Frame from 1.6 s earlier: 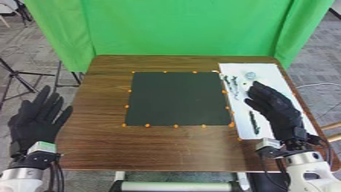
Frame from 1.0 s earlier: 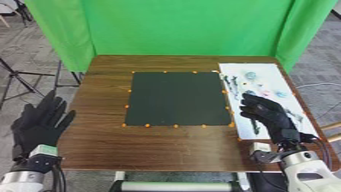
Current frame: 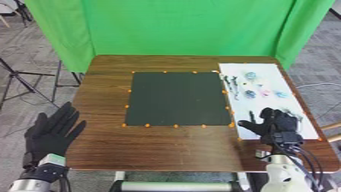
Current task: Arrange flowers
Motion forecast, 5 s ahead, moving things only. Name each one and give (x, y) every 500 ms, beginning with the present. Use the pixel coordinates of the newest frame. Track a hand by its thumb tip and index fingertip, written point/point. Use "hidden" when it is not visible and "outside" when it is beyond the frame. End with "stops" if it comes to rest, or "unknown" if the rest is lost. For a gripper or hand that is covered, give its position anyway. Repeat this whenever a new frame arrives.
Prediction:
dark green leafy stem: (254, 123) hidden hidden hidden hidden hidden (155, 101) (153, 104) (150, 108) (150, 111) (150, 112)
left hand: (42, 114)/(69, 103) (45, 114)/(72, 103) (48, 114)/(75, 104) (48, 113)/(76, 103) (45, 112)/(73, 102) (40, 103)/(67, 93) (42, 90)/(69, 81) (47, 87)/(74, 77) (50, 89)/(75, 80) (54, 90)/(78, 82) (51, 93)/(75, 85)
right hand: (239, 123)/(261, 116) (242, 125)/(258, 118) (246, 127)/(256, 121) (242, 123)/(248, 116) (225, 109)/(231, 101) (186, 98)/(192, 89) (160, 104)/(163, 95) (154, 113)/(155, 103) (149, 116)/(151, 107) (148, 117)/(152, 107) (184, 112)/(191, 105)

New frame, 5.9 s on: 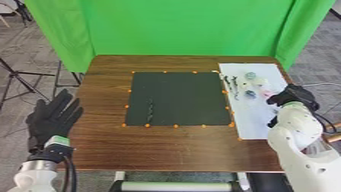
branching green sprig with buds: hidden hidden (290, 120) (271, 108) (253, 97) (209, 95) (186, 100) (180, 108) (175, 111) stops
left hand: (41, 100)/(66, 90) (45, 102)/(70, 92) (46, 104)/(71, 94) (48, 106)/(72, 96) (49, 107)/(73, 98) (57, 105)/(80, 96) (66, 102)/(88, 95) (74, 101)/(95, 95) (77, 98)/(100, 93) (79, 97)/(101, 93) (76, 99)/(97, 94)
right hand: (267, 101)/(277, 100) (275, 110)/(280, 105) (280, 118)/(286, 115) (265, 108)/(271, 105) (249, 97)/(256, 94) (208, 95)/(213, 91) (185, 100)/(190, 95) (179, 108)/(183, 102) (175, 111)/(179, 105) (173, 110)/(179, 105) (168, 107)/(178, 102)

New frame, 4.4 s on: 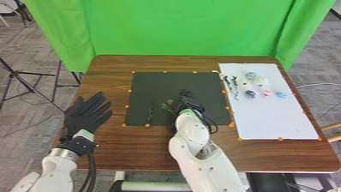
forked dark green stem: (232, 86) (232, 86) (232, 86) (232, 86) (232, 86) (232, 86) (231, 87) (230, 87) (225, 95) (221, 102) (219, 105)
left hand: (80, 97)/(101, 92) (77, 99)/(98, 93) (74, 101)/(95, 95) (67, 103)/(89, 95) (62, 105)/(84, 97) (59, 107)/(81, 98) (61, 107)/(83, 99) (62, 108)/(85, 100) (60, 109)/(83, 101) (58, 111)/(81, 102) (58, 111)/(81, 103)
right hand: (174, 110)/(179, 105) (169, 108)/(178, 102) (164, 106)/(178, 100) (169, 100)/(180, 94) (203, 99)/(212, 97) (235, 98)/(243, 99) (231, 95)/(237, 94) (227, 92)/(232, 88) (223, 100)/(228, 96) (219, 109)/(224, 104) (216, 112)/(221, 107)

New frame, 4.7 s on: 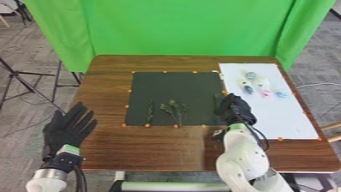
forked dark green stem: (220, 106) (218, 105) (217, 105) (212, 108) (207, 111) stops
dusty blue flower head: (248, 90) (248, 90) (248, 90) (248, 90) (248, 90) (248, 90) hidden hidden hidden hidden (176, 81)
left hand: (58, 111)/(80, 102) (59, 111)/(82, 103) (60, 111)/(83, 103) (61, 111)/(83, 104) (61, 111)/(83, 104) (61, 111)/(84, 103) (64, 107)/(87, 98) (67, 95)/(89, 87) (67, 90)/(90, 83) (65, 93)/(88, 85) (64, 96)/(87, 87)
right hand: (217, 112)/(222, 107) (216, 112)/(221, 106) (214, 112)/(219, 106) (210, 115)/(214, 108) (204, 117)/(210, 110) (208, 107)/(220, 100) (226, 94)/(238, 90) (238, 91)/(247, 87) (239, 94)/(247, 89) (224, 89)/(229, 82) (175, 87)/(177, 79)

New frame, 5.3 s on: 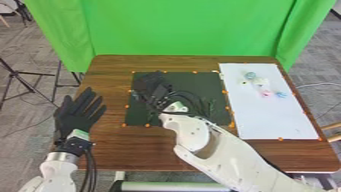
dusty blue flower head: (137, 95) (139, 100) (140, 104) (142, 106) (144, 108) stops
pink flower head: (266, 93) (266, 93) (266, 93) (266, 93) (266, 93) (266, 93) (265, 94) (263, 96) (249, 93) (195, 86) (160, 86)
left hand: (68, 97)/(90, 87) (67, 94)/(89, 85) (66, 92)/(88, 84) (66, 92)/(88, 84) (67, 93)/(88, 85) (63, 95)/(85, 87) (60, 97)/(83, 90) (59, 98)/(82, 90) (57, 98)/(80, 89) (63, 96)/(85, 87) (69, 93)/(90, 85)
right hand: (136, 99)/(136, 91) (137, 103)/(136, 95) (139, 106)/(137, 98) (141, 109)/(140, 99) (143, 112)/(142, 100) (209, 97)/(211, 89) (261, 87)/(266, 83) (260, 95)/(265, 90) (247, 94)/(251, 89) (194, 90)/(195, 82) (160, 91)/(159, 82)

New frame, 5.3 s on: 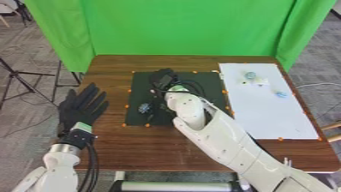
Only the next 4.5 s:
light blue flower head: (281, 95) (281, 95) hidden hidden hidden hidden hidden (170, 76) hidden hidden
left hand: (71, 90)/(93, 84) (70, 90)/(92, 83) (66, 92)/(88, 84) (62, 94)/(84, 85) (59, 95)/(82, 86) (65, 95)/(87, 87) (61, 97)/(85, 89) stops
right hand: (156, 96)/(153, 88) (155, 100)/(153, 91) (197, 98)/(199, 91) (240, 96)/(245, 91) (274, 95)/(282, 92) (275, 98)/(280, 93) (226, 87)/(228, 80) (170, 87)/(167, 79) (166, 98)/(164, 90) (165, 103)/(164, 95)

